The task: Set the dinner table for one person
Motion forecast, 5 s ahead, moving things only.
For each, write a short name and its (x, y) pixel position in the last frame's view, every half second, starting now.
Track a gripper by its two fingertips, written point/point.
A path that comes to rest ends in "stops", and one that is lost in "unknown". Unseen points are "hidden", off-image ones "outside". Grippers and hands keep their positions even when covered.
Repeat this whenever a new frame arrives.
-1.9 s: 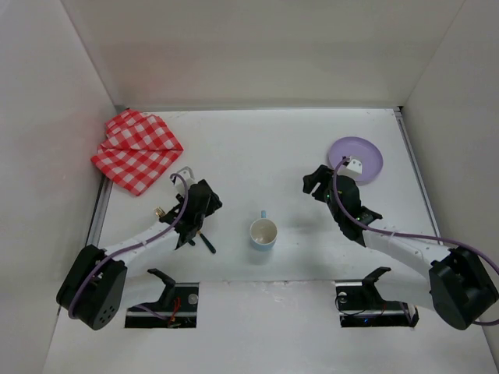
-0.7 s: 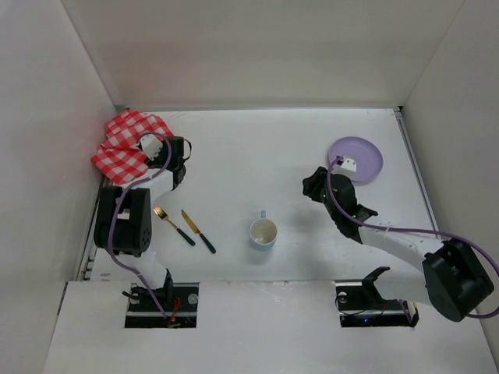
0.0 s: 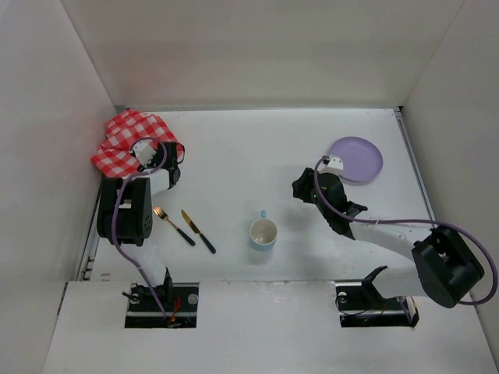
red checkered cloth: (136, 150) (136, 150) (148, 147) (191, 157) (208, 172) (205, 173) (205, 173) (205, 173) (205, 172) (204, 170) (201, 168)
robot's left gripper: (155, 177)/(162, 169) (151, 170)/(155, 163) (166, 166)/(169, 161) (226, 168)/(230, 166) (211, 188)/(217, 186) (209, 153)/(220, 147) (208, 136)/(220, 131) (210, 141)/(215, 140) (213, 126)/(216, 126) (214, 116)/(216, 115) (206, 116)/(208, 116)
robot's right gripper: (293, 183)/(306, 185) (290, 184)/(303, 186) (289, 182)/(302, 184) (289, 181)/(302, 183) (286, 182)/(302, 184) (278, 187)/(295, 188) (278, 186)/(295, 187) (276, 186)/(294, 187) (268, 190)/(285, 191) (237, 186)/(251, 188) (226, 195)/(239, 196)

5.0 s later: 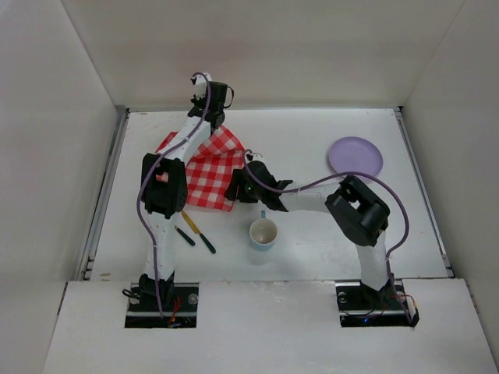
red checkered cloth: (200, 168) (200, 168) (207, 155) (224, 123) (232, 125) (245, 153) (249, 161) stops
robot's left gripper: (205, 116)/(207, 115) (208, 115)/(210, 114) (207, 114)/(209, 113) (187, 95)/(189, 94) (179, 78)/(181, 77) (189, 175)/(191, 172) (186, 190)/(198, 181) (197, 207)/(211, 193) (199, 204)/(210, 189) (198, 198)/(207, 184) (197, 196)/(208, 179)
robot's right gripper: (226, 195)/(238, 196) (223, 200)/(235, 201) (233, 200)/(233, 200) (260, 130)/(260, 130) (298, 106)/(298, 106) (283, 177)/(291, 173) (308, 176)/(329, 181) (305, 186)/(323, 197) (299, 189)/(311, 207) (295, 187)/(300, 206) (298, 179)/(301, 198)

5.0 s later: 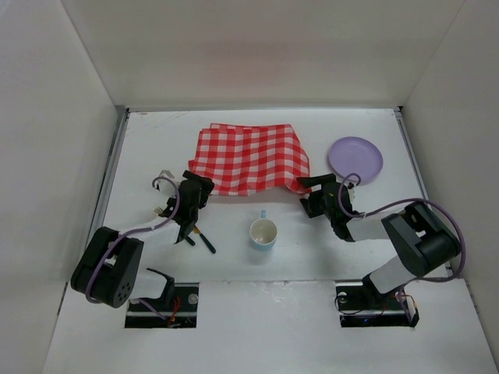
red checkered cloth: (249, 160) (249, 159) (249, 158) (252, 154) (259, 142) (257, 148) (257, 153) (258, 153) (262, 156) (263, 157) (260, 161)
robot's left gripper: (197, 196)/(209, 179) (201, 190)/(210, 176) (203, 183)/(205, 180) (192, 157)/(193, 155) (193, 118)/(195, 116) (196, 125)/(199, 123) (202, 180)/(212, 173) (229, 149)/(241, 142) (238, 141)/(250, 134) (239, 125)/(251, 119) (228, 139)/(236, 132)
robot's right gripper: (298, 179)/(301, 198) (298, 173)/(299, 192) (302, 176)/(302, 179) (313, 150)/(313, 150) (308, 101)/(309, 101) (307, 104)/(307, 104) (307, 164)/(319, 170) (309, 147)/(318, 151) (316, 177)/(318, 178) (312, 133)/(321, 138) (317, 148)/(319, 149)

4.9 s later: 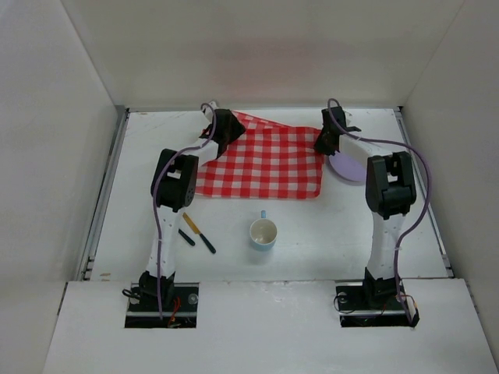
red checkered cloth: (262, 158) (249, 174) (247, 175) (250, 174) (252, 174) (257, 170) stops
purple plate: (356, 159) (356, 159) (356, 159) (356, 159) (356, 159) (356, 159) (356, 159) (354, 157) (357, 156) (335, 129) (278, 148)
robot's left gripper: (233, 135)/(242, 128) (215, 152)/(223, 144) (223, 143)/(227, 140) (216, 181)/(220, 179) (199, 205)/(205, 201) (210, 194)/(215, 190) (204, 194)/(211, 189) (210, 196)/(220, 192) (209, 195)/(219, 190) (204, 193)/(214, 188) (197, 190)/(207, 184)
robot's right gripper: (319, 150)/(321, 151) (307, 154)/(308, 155) (305, 152)/(308, 153) (306, 174)/(306, 174) (303, 167)/(313, 174) (305, 184)/(319, 192) (342, 164)/(347, 169) (360, 170)/(366, 179) (362, 174)/(363, 175) (377, 149)/(377, 149) (283, 168)/(283, 168)

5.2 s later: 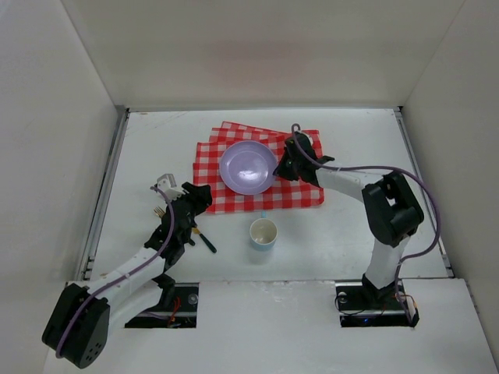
light blue mug: (263, 233) (263, 233) (263, 233) (263, 233) (266, 227) (277, 199) (293, 155) (302, 141) stops
robot's left gripper: (197, 191)/(207, 185) (198, 191)/(208, 186) (198, 191)/(208, 186) (199, 192)/(209, 187) (200, 193)/(210, 187) (201, 193)/(211, 188) (198, 190)/(208, 185) (197, 191)/(207, 186) (196, 194)/(206, 188) (193, 211)/(203, 206) (190, 221)/(198, 216)
robot's right gripper: (275, 173)/(275, 173) (275, 177)/(276, 177) (282, 166)/(290, 167) (272, 218)/(285, 214) (272, 223)/(273, 222) (286, 196)/(286, 196) (307, 128)/(308, 128) (314, 136)/(315, 136) (307, 137)/(321, 139) (315, 129)/(318, 130) (252, 209)/(254, 209)

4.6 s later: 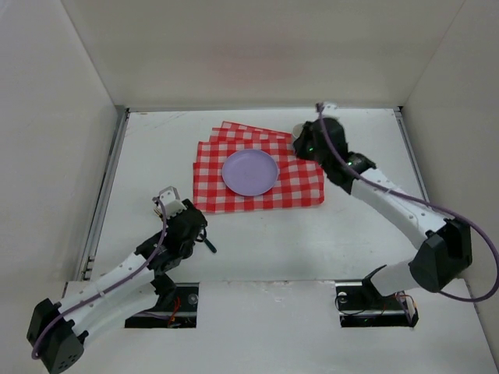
gold knife with dark handle: (198, 231) (198, 231) (198, 231) (199, 231) (204, 220) (208, 208) hidden (288, 173) stops
robot's left gripper: (188, 216)/(198, 211) (194, 227)/(202, 222) (201, 237)/(210, 232) (202, 240)/(208, 236) (200, 239)/(204, 237) (251, 199)/(255, 198) (291, 183)/(295, 183) (289, 178)/(293, 177) (286, 182)/(293, 181) (243, 182)/(252, 180) (168, 230)/(176, 223)
robot's right gripper: (294, 144)/(295, 144) (260, 201)/(263, 200) (284, 192)/(288, 192) (289, 186)/(299, 186) (301, 180)/(318, 182) (317, 176)/(333, 180) (330, 173)/(345, 180) (329, 173)/(345, 180) (329, 173)/(345, 180) (332, 176)/(340, 179) (324, 178)/(336, 183)

